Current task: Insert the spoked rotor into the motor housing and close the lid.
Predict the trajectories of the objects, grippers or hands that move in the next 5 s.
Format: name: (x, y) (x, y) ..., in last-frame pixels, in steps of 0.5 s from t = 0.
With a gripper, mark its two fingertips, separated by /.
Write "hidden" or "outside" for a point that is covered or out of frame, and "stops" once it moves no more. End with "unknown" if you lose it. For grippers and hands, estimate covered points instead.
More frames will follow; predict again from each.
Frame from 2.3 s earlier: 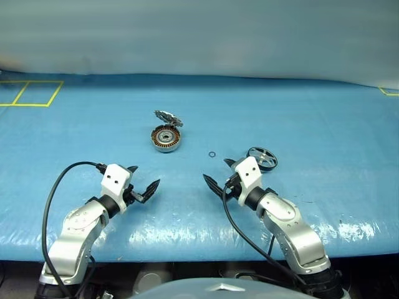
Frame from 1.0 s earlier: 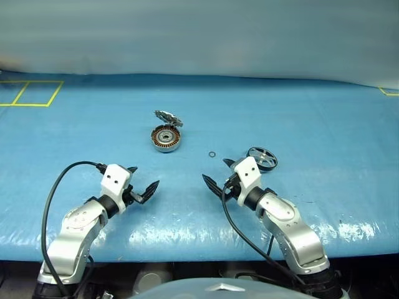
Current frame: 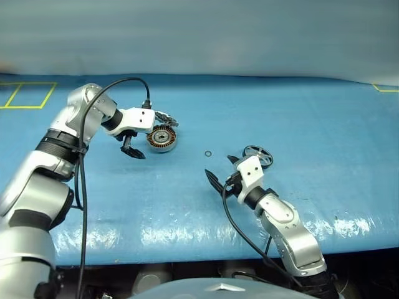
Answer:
round motor housing: (162, 138) (162, 138) (162, 138) (162, 138) (162, 139) (162, 139) (162, 143) (166, 158) (173, 173) (180, 179) (183, 179)
silver motor lid: (165, 118) (165, 118) (165, 118) hidden hidden hidden hidden hidden (172, 152) (180, 158) (186, 159)
left gripper: (158, 129)/(146, 158) (161, 127)/(144, 155) (166, 129)/(149, 157) (168, 131)/(153, 157) (167, 133)/(155, 156) (166, 136)/(157, 154) (166, 141)/(159, 156) (169, 157)/(163, 172) (175, 172)/(168, 188) (181, 179)/(175, 196) (183, 177)/(177, 203)

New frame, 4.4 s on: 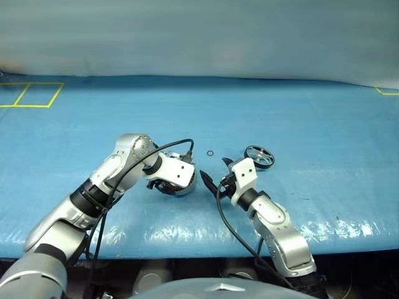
silver motor lid: (179, 158) (185, 159) (191, 160) (195, 161) stops
small ring washer: (208, 153) (208, 153) (208, 153) (208, 153) (208, 153) (208, 153) (208, 153) hidden hidden (201, 188) (191, 182)
left gripper: (181, 179)/(175, 195) (182, 178)/(176, 201) (184, 176)/(178, 208) (181, 181)/(181, 216) (170, 185)/(184, 216) (159, 184)/(179, 207) (151, 183)/(174, 202) (153, 182)/(175, 201) (156, 181)/(178, 200) stops
right gripper: (199, 169)/(222, 158) (204, 170)/(227, 158) (209, 170)/(232, 159) (214, 166)/(237, 155) (214, 153)/(239, 143) (205, 152)/(226, 143) (199, 156)/(217, 147) (203, 156)/(212, 150) (202, 170)/(208, 164) (198, 188)/(203, 180) (188, 185)/(193, 178)

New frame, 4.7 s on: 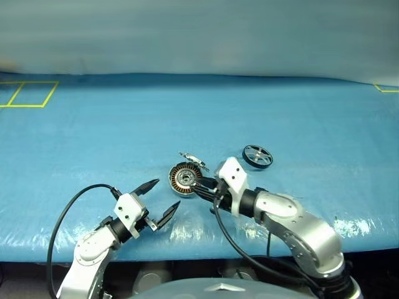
small ring washer: (193, 183) (190, 181) (187, 178) (184, 177) (184, 176) (185, 177) stops
right gripper: (190, 187)/(195, 179) (187, 184)/(192, 177) (184, 180)/(189, 175) (181, 178)/(187, 174) (179, 178)/(187, 173) (181, 178)/(189, 174) (183, 178)/(190, 174) (184, 178)/(190, 173) (185, 178)/(191, 173) (229, 181)/(237, 177) (251, 161)/(259, 156)

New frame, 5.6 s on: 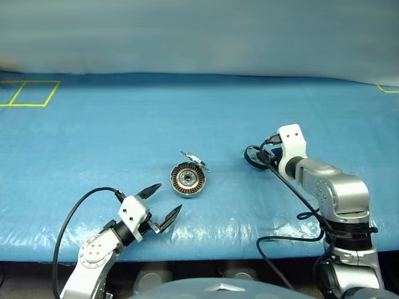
spoked rotor: (258, 157) (257, 159) (257, 160) (258, 162) (232, 176) (190, 191) (185, 178) (190, 176) (191, 176) (188, 177) (188, 177)
right gripper: (256, 155)/(264, 149) (252, 158)/(259, 154) (254, 161)/(260, 156) (255, 164)/(260, 158) (230, 181)/(235, 171) (188, 198)/(193, 185) (181, 183)/(187, 172) (188, 181)/(193, 171) (188, 185)/(197, 167) (190, 178)/(200, 156) (200, 147)/(206, 134)

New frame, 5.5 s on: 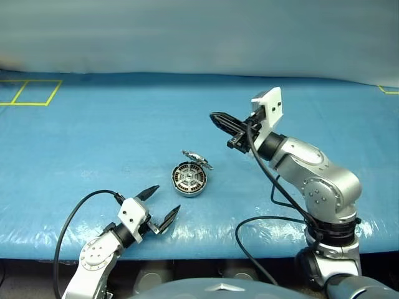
silver motor lid: (197, 159) (194, 159) (189, 171) (186, 178) stops
right gripper: (209, 116)/(213, 113) (192, 142)/(195, 139) (183, 167)/(186, 164) (177, 181)/(184, 175) (175, 181)/(189, 168) (173, 180)/(194, 161) (176, 180)/(193, 165) (174, 180)/(191, 165) (173, 180)/(189, 165) stops

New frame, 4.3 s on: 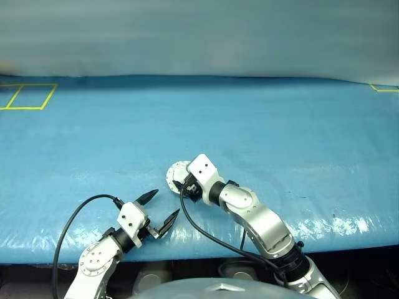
left gripper: (159, 189)/(180, 209) (159, 189)/(180, 209) (158, 189)/(180, 209) (150, 181)/(172, 196) (146, 164)/(162, 170) (156, 158)/(163, 159) (168, 164)/(171, 165) (172, 166)/(175, 168) stops
right gripper: (173, 181)/(188, 165) (172, 180)/(188, 165) (172, 180)/(187, 164) (173, 180)/(188, 165) (173, 179)/(188, 164) (172, 179)/(188, 164) (172, 179)/(188, 164) (173, 179)/(190, 164) (188, 184)/(207, 171) (192, 181)/(202, 175) (192, 179)/(195, 177)

